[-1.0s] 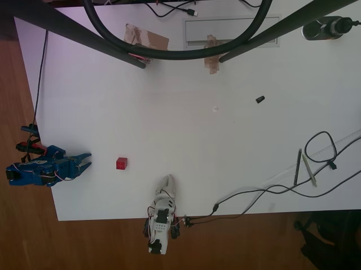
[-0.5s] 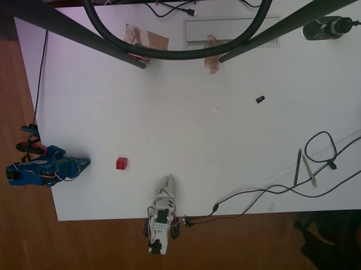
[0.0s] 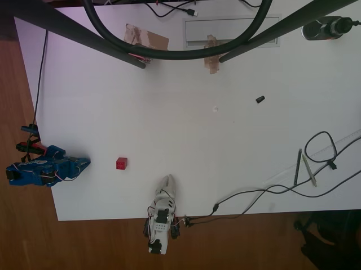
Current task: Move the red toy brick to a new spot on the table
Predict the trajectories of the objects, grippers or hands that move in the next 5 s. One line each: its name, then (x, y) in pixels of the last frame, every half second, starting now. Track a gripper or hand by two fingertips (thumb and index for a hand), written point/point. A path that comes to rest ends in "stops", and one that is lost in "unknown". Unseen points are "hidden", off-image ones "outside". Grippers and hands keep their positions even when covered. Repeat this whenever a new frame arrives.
red toy brick: (122, 164) (122, 164) (122, 164) (122, 164) (122, 164) (122, 164) (122, 165) (120, 172) (100, 215) (80, 213) (80, 211)
human hand: outside outside outside outside outside outside outside (76, 1)/(82, 4) (45, 31)/(43, 25) (36, 36)/(32, 29) (30, 24)/(24, 17)
gripper: (92, 161)/(92, 161) (92, 161)/(92, 161) (92, 161)/(92, 161) (104, 168)/(104, 168) (117, 168)/(120, 161) (123, 169)/(127, 161) (123, 167)/(125, 163) (120, 176)/(123, 172) (97, 220)/(102, 218) (76, 218)/(81, 216) (74, 222)/(82, 219)

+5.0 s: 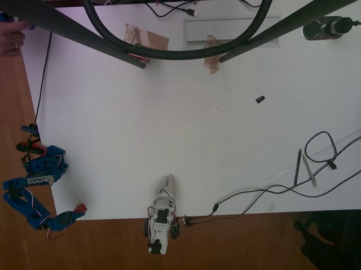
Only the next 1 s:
gripper: (74, 222)/(82, 219) (98, 188)/(99, 185) (89, 159)/(89, 159)

